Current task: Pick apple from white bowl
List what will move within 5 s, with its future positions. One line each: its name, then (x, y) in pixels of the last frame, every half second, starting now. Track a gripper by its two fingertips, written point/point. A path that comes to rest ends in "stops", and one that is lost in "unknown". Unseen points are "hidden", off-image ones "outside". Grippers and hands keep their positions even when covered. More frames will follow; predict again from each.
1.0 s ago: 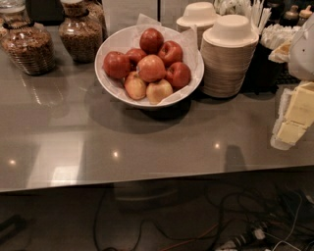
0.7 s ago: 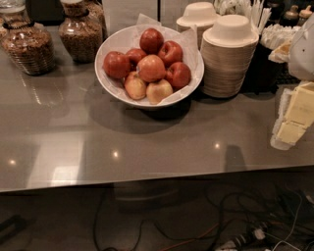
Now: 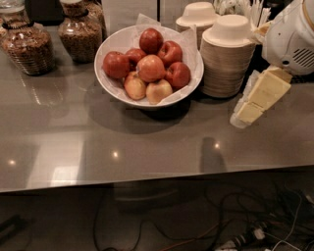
robot gripper: (236, 125)/(249, 38) (209, 106)/(223, 25) (181, 88)/(197, 12) (160, 76)/(178, 6) (154, 77)/(171, 11) (144, 79)/(160, 22) (139, 83)/(155, 32) (135, 88)/(152, 40) (135, 91)/(152, 44) (137, 93)/(153, 49) (139, 94)/(154, 54)

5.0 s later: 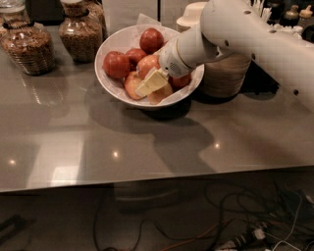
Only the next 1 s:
robot gripper: (139, 94)/(154, 54) (140, 88)/(152, 60) (142, 82)/(149, 65)

